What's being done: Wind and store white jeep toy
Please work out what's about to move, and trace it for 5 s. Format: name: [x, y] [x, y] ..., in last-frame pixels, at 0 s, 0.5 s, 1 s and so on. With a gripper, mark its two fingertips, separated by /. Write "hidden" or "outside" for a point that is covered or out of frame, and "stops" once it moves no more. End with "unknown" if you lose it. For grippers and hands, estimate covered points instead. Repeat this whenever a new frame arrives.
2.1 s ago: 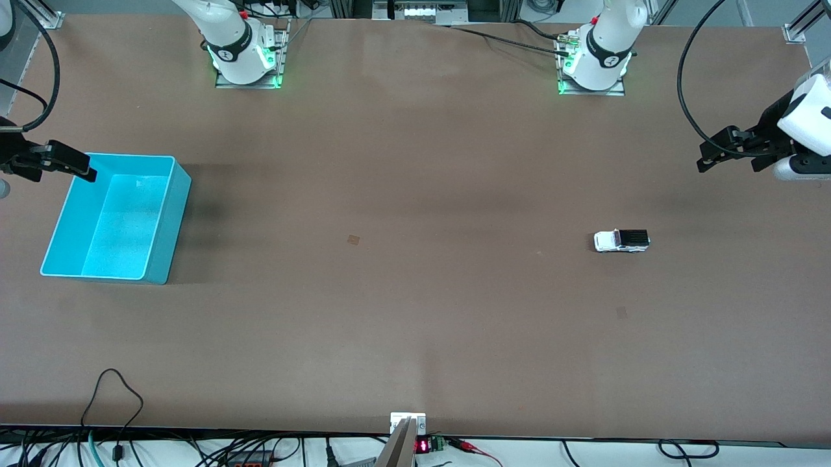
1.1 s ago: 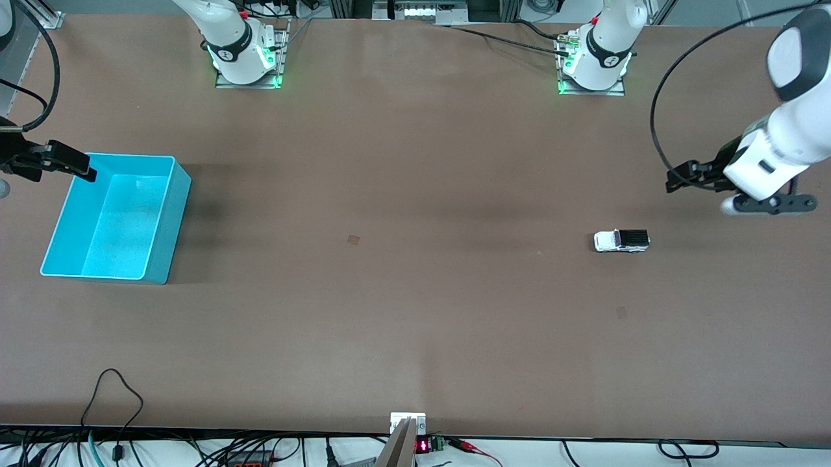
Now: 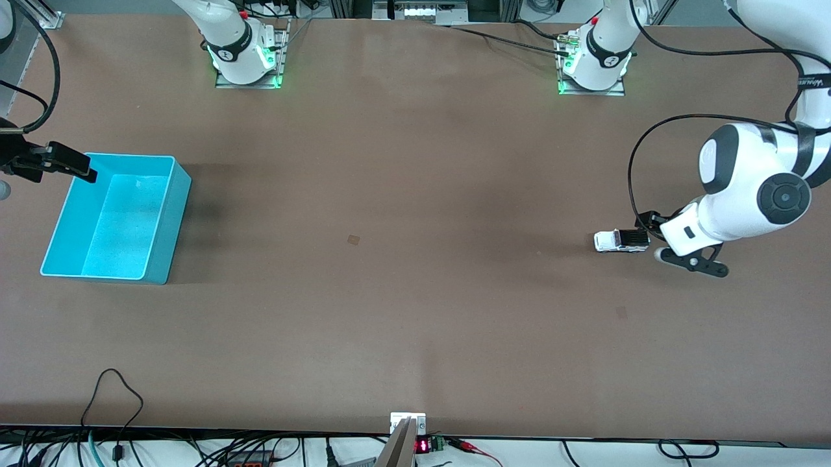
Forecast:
robot's left gripper: [640, 228]/[678, 239] [638, 219]/[664, 245] [635, 221]/[646, 254] [637, 222]/[641, 256] [637, 221]/[639, 254] [632, 219]/[635, 252] [630, 221]/[634, 253] [627, 221]/[630, 251] stops
robot's right gripper: [42, 177]/[92, 178] [43, 178]/[93, 178] [43, 178]/[93, 178] [43, 178]/[93, 179] [47, 180]/[96, 181] [51, 183]/[99, 183] [56, 186]/[104, 186] [70, 192]/[116, 192] [79, 188]/[124, 189] stops

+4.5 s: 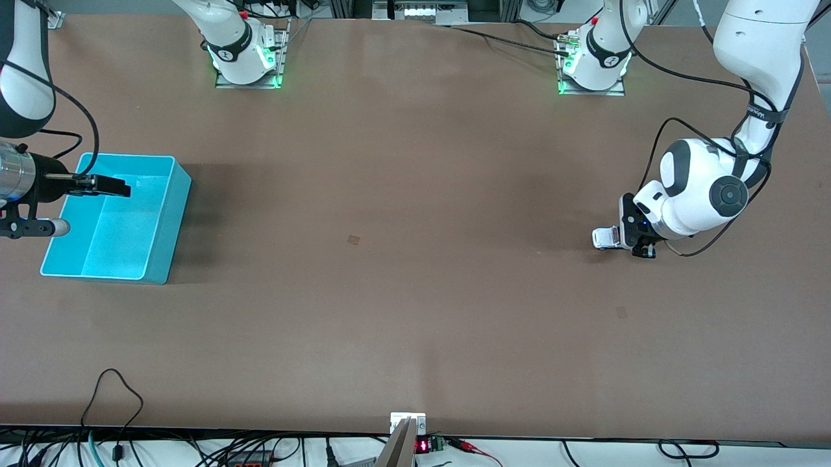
white jeep toy: [619, 239] [619, 239] [619, 239] [622, 239] [627, 239] [634, 239] [643, 239] [655, 239] [664, 240] [672, 240] [678, 240]
robot's left gripper: [625, 228]/[626, 246] [625, 228]/[626, 246] [624, 228]/[626, 246] [625, 228]/[626, 246] [630, 229]/[632, 246] [638, 229]/[640, 247] [648, 229]/[649, 247] [659, 230]/[661, 248] [674, 231]/[676, 249] [686, 232]/[688, 249] [685, 231]/[687, 253]
robot's right gripper: [83, 191]/[126, 192] [79, 192]/[121, 194] [78, 198]/[120, 200] [83, 205]/[125, 207] [82, 206]/[125, 207] [78, 205]/[121, 207] [72, 206]/[116, 209] [75, 207]/[119, 209] [78, 208]/[122, 209] [86, 209]/[130, 210] [87, 209]/[131, 210]

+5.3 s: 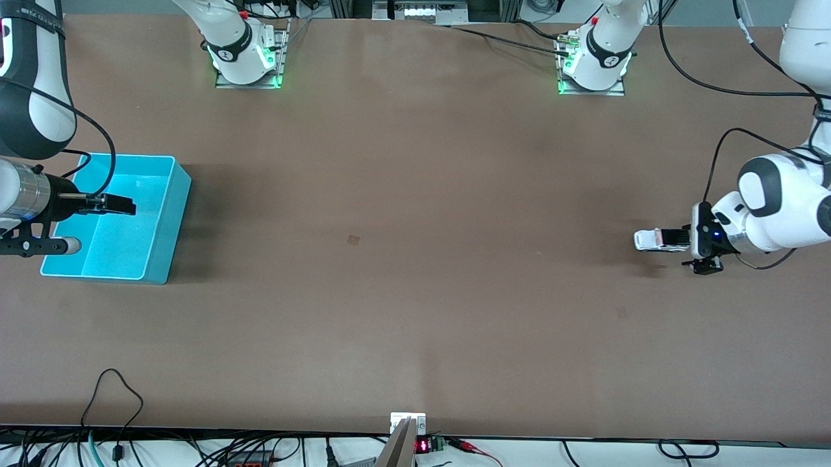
white jeep toy: [662, 240] [620, 240] [557, 239] [493, 237] [433, 237] [377, 237] [335, 236] [325, 235] [315, 235] stops
robot's left gripper: [683, 230]/[683, 262] [691, 225]/[689, 260] [662, 230]/[655, 264] [621, 232]/[619, 269] [597, 236]/[614, 273] [620, 254]/[658, 279] [659, 245]/[706, 253] [690, 223]/[738, 225] [695, 202]/[744, 204] [697, 190]/[745, 190] [699, 185]/[748, 185]
robot's right gripper: [88, 209]/[132, 210] [88, 209]/[132, 210] [88, 209]/[132, 210] [89, 209]/[132, 210] [89, 209]/[133, 210] [106, 205]/[147, 204] [140, 211]/[176, 196] [201, 230]/[226, 202] [260, 245]/[275, 212] [299, 247]/[309, 215] [307, 247]/[316, 215]

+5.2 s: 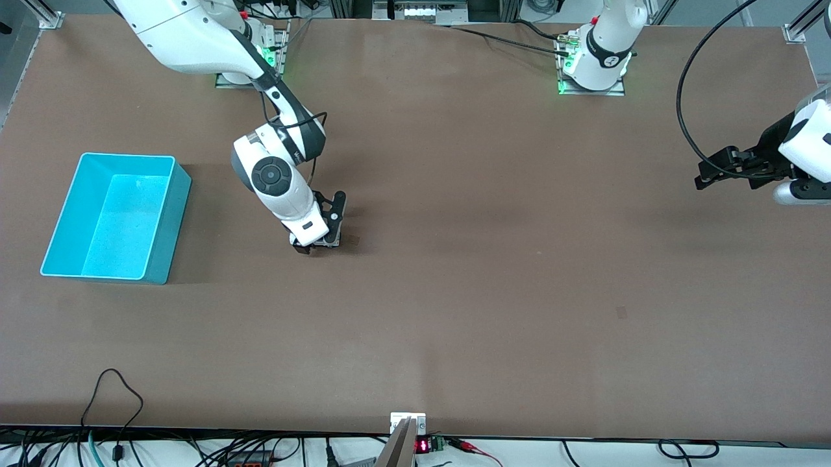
white jeep toy: [314, 235] [308, 239] [293, 248] [203, 255] [158, 239] [119, 219] [130, 213] [140, 211] stops
robot's right gripper: [311, 246]/[320, 216] [315, 242]/[320, 225] [288, 255]/[295, 239] [198, 262]/[214, 247] [88, 239]/[112, 230] [96, 217]/[118, 216] [126, 213]/[145, 214] [132, 210]/[150, 212] [129, 210]/[148, 212] [119, 211]/[149, 215] [83, 217]/[121, 221]

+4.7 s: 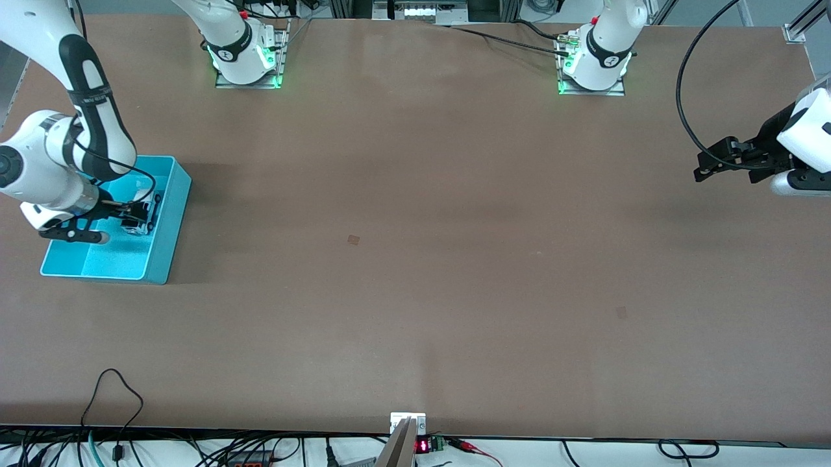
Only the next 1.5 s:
robot's right gripper: [107, 216]/[142, 220] [62, 212]/[104, 214] [31, 173]/[81, 172] [40, 139]/[92, 134]

